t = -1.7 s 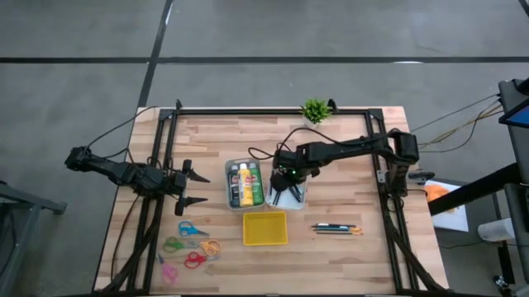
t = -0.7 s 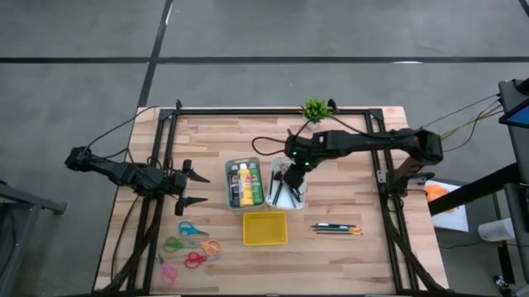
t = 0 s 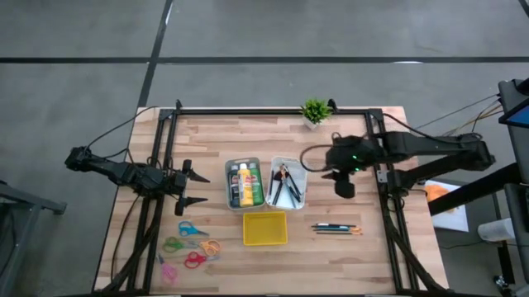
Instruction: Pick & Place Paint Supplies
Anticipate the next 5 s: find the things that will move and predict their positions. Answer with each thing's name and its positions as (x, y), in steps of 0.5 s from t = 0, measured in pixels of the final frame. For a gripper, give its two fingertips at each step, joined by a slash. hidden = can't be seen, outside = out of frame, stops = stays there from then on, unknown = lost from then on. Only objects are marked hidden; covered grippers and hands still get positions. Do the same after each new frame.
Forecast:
robot's right gripper: (323, 178)/(323, 172) (341, 202)/(341, 197) (344, 219)/(344, 214) (340, 226)/(340, 221) (336, 225)/(337, 220) (336, 225)/(336, 220) (334, 227)/(334, 222) (335, 226)/(335, 221) (335, 224)/(335, 219) (337, 221)/(338, 216) (338, 217)/(338, 215)

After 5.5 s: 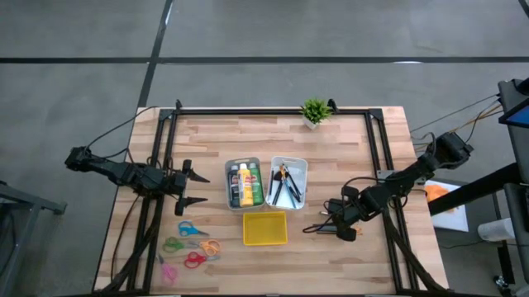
black paintbrush: (340, 219) (333, 199) (326, 179) (312, 173) (298, 173) (284, 178) (283, 182) (286, 183) stops
robot's right gripper: (338, 216)/(338, 216) (340, 211)/(340, 211) (328, 182)/(328, 182) (310, 163)/(310, 163) (297, 173)/(297, 173) (291, 177)/(291, 177) (286, 182)/(287, 181) (285, 182)/(288, 181) (288, 169)/(290, 167) (313, 173)/(313, 169) (335, 203)/(334, 200)

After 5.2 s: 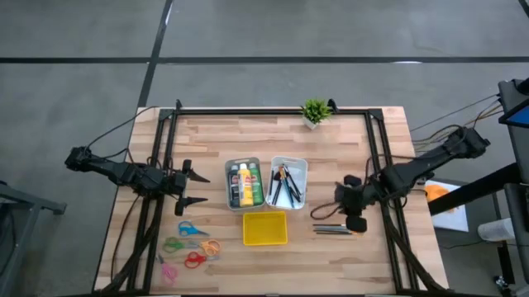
dark gray paintbrush: (334, 225) (334, 225) (334, 225) (334, 225) (334, 224) (334, 218) (328, 201) (315, 170) (301, 166) (292, 172) (285, 178)
robot's right gripper: (339, 213)/(339, 209) (341, 224)/(341, 220) (338, 228)/(338, 224) (337, 226)/(337, 223) (337, 224)/(337, 224) (338, 221)/(338, 220) (333, 205)/(333, 204) (317, 170)/(317, 170) (301, 173)/(301, 173) (292, 181)/(293, 181) (290, 184)/(290, 184)

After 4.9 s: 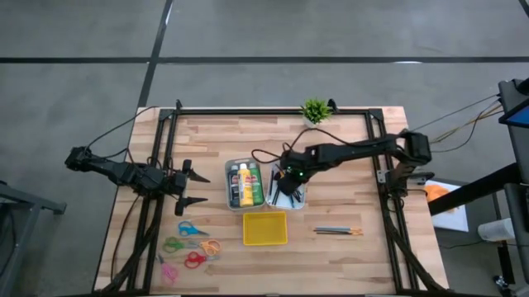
robot's right gripper: (291, 183)/(291, 183) (288, 185)/(290, 184) (286, 183)/(289, 181) (293, 165)/(295, 162) (325, 176)/(325, 171) (348, 206)/(348, 202) (353, 227)/(354, 222) (348, 230)/(349, 226) (347, 232)/(348, 228) (348, 230)/(348, 226) (348, 227)/(349, 225)

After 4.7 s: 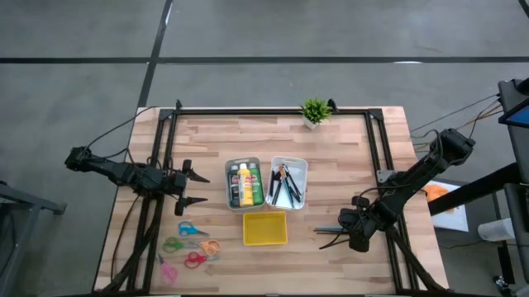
blue-gray paintbrush: (338, 229) (339, 225) (339, 224) (342, 219) (331, 185) (314, 169) (293, 171) (288, 179) (286, 182) stops
robot's right gripper: (348, 230)/(349, 226) (349, 226)/(349, 226) (349, 226)/(349, 226) (347, 222)/(347, 222) (339, 197)/(339, 197) (318, 177)/(318, 177) (299, 180)/(300, 180) (295, 185)/(295, 185) (293, 188)/(293, 188) (291, 187)/(294, 186) (288, 181)/(291, 179)

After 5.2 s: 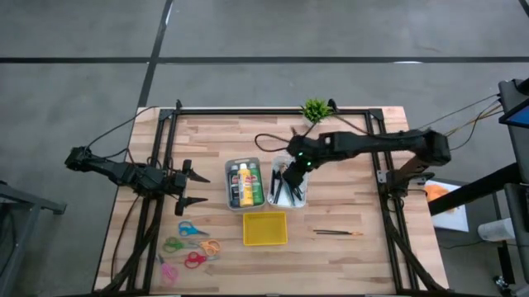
robot's right gripper: (289, 172)/(291, 169) (305, 167)/(306, 163) (330, 197)/(329, 193) (333, 213)/(333, 210) (329, 227)/(329, 224) (329, 229)/(329, 225) (324, 233)/(324, 229) (323, 231)/(324, 228) (326, 223)/(327, 219) (327, 221)/(327, 221) (331, 219)/(331, 218)

